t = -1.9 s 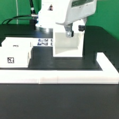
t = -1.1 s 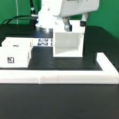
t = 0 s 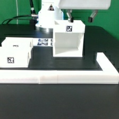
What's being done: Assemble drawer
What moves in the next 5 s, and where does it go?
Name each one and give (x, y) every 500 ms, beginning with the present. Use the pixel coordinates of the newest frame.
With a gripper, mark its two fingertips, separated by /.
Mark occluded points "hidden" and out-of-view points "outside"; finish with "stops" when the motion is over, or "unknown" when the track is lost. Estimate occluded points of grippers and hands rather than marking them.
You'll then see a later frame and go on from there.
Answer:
white drawer housing: (69, 38) (69, 38) (69, 38) (69, 38) (69, 39) (71, 43) (74, 49) (76, 49) (79, 47) (81, 46) (83, 46)
gripper: (73, 23)/(89, 22) (72, 23)/(89, 23) (74, 26)/(90, 27) (82, 27)/(83, 27) (82, 27)/(83, 27) (85, 30)/(86, 30) (89, 37)/(90, 37) (91, 37)/(92, 37) (93, 36)/(94, 37) (86, 36)/(87, 36) (89, 36)/(90, 36)

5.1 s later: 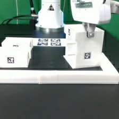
white drawer housing: (84, 46) (90, 51) (93, 53) stops
gripper: (89, 37)/(90, 37) (94, 42)/(94, 42) (96, 46)/(97, 46) (95, 44)/(99, 47) (93, 43)/(101, 49) (80, 30)/(96, 32) (67, 30)/(90, 29) (57, 33)/(80, 30) (28, 37)/(50, 36) (23, 37)/(45, 36) (18, 47)/(38, 47)

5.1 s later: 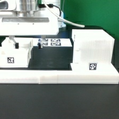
white drawer with knob: (14, 57) (14, 57) (14, 57) (14, 57) (15, 56) (15, 56) (21, 51) (27, 50) (31, 53) (38, 55) (45, 58)
gripper: (18, 49)/(38, 48) (17, 48)/(37, 48) (16, 55)/(35, 55) (17, 57)/(36, 57) (26, 57)/(31, 57) (28, 57)/(30, 57) (33, 53)/(35, 53) (38, 50)/(40, 50) (38, 52)/(40, 52) (40, 53)/(41, 53) (40, 54)/(40, 53)

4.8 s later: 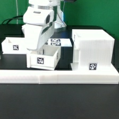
white drawer with knob: (43, 57) (47, 59) (49, 60) (51, 61) (58, 63) (61, 63) (62, 63) stops
gripper: (40, 54)/(41, 53) (41, 56)/(42, 55) (43, 58)/(44, 57) (45, 59)/(46, 58) (52, 60)/(52, 60) (52, 61)/(52, 60) (53, 61)/(53, 60) (53, 62)/(53, 61) (54, 62)/(54, 62) (56, 63)/(56, 62) (56, 62)/(56, 61)

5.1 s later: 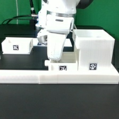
white drawer with knob: (62, 64) (64, 64) (65, 64) (65, 64) (64, 65) stops
gripper: (56, 62)/(56, 61) (57, 62)/(57, 61) (58, 63)/(58, 62) (58, 62)/(58, 61) (55, 63)/(56, 61) (55, 66)/(56, 58) (52, 53)/(53, 46) (40, 49)/(42, 42) (31, 56)/(33, 47) (26, 58)/(29, 49) (41, 62)/(42, 52)

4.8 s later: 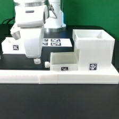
white drawer with knob: (64, 65) (64, 65) (66, 65) (69, 64) (71, 64) (78, 64) (84, 64) (86, 64) stops
gripper: (35, 61)/(37, 51) (42, 62)/(43, 52) (48, 64)/(48, 53) (53, 63)/(55, 53) (54, 65)/(55, 54) (55, 66)/(55, 54) (69, 68)/(66, 55) (70, 69)/(68, 56) (58, 65)/(56, 53) (44, 46)/(45, 40) (39, 43)/(42, 38)

